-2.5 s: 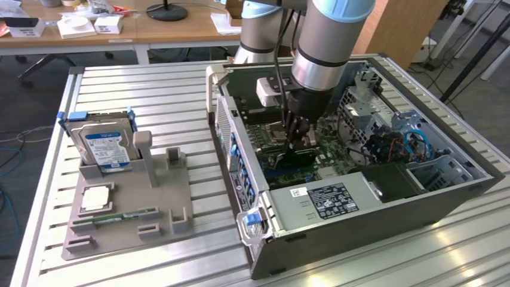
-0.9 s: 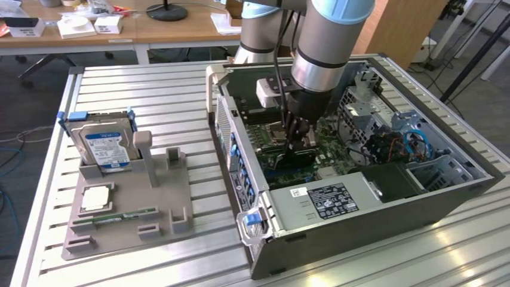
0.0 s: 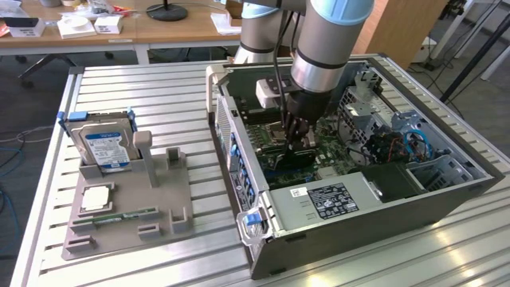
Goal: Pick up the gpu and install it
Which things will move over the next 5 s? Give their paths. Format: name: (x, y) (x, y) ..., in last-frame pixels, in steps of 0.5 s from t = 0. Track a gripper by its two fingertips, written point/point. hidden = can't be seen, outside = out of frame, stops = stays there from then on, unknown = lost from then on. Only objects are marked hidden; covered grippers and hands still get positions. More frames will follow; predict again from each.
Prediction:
gripper: (295, 154)/(295, 154) (295, 154)/(295, 154) (295, 154)/(295, 154) (295, 153)/(295, 153) (296, 150)/(296, 150) (298, 145)/(298, 146) (299, 141)/(299, 141) (301, 137)/(301, 137) (302, 132)/(302, 132) stops

